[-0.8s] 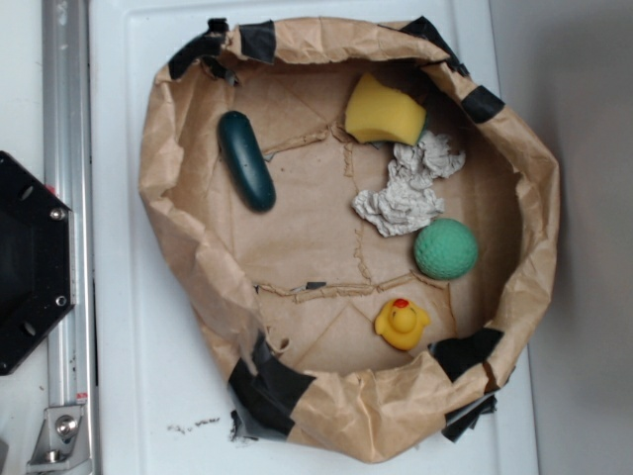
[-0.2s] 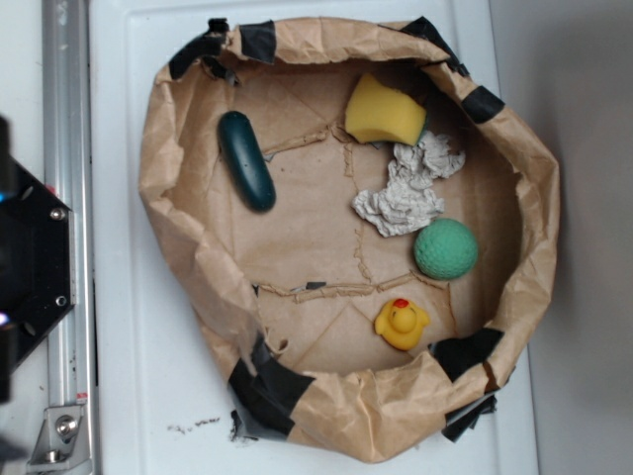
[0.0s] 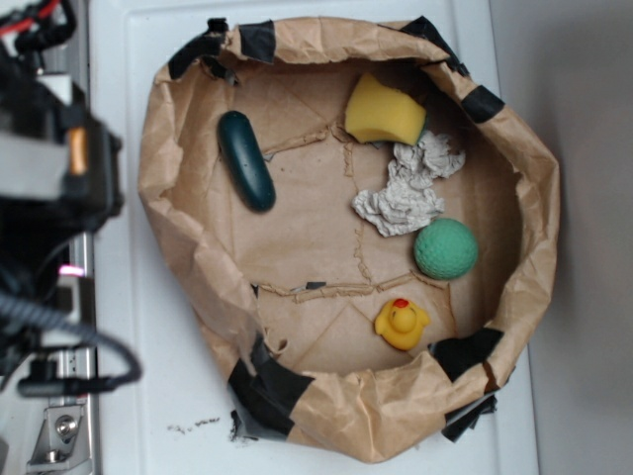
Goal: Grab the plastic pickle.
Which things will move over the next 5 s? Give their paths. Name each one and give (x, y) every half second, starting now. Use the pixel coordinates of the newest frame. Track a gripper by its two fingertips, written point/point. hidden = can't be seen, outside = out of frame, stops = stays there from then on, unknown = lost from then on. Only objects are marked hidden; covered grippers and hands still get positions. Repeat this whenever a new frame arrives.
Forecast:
dark green plastic pickle: (246, 160) hidden (246, 160) hidden hidden hidden hidden hidden hidden hidden (327, 199)
black robot gripper: (5, 203)/(104, 203) (153, 170)/(256, 178) (257, 158)/(341, 170) (246, 155)/(325, 170) (235, 151)/(309, 170) (227, 145)/(296, 173) (222, 142)/(287, 176) (226, 145)/(283, 177) (238, 150)/(277, 174) (258, 152)/(286, 175) (297, 167)/(309, 205)

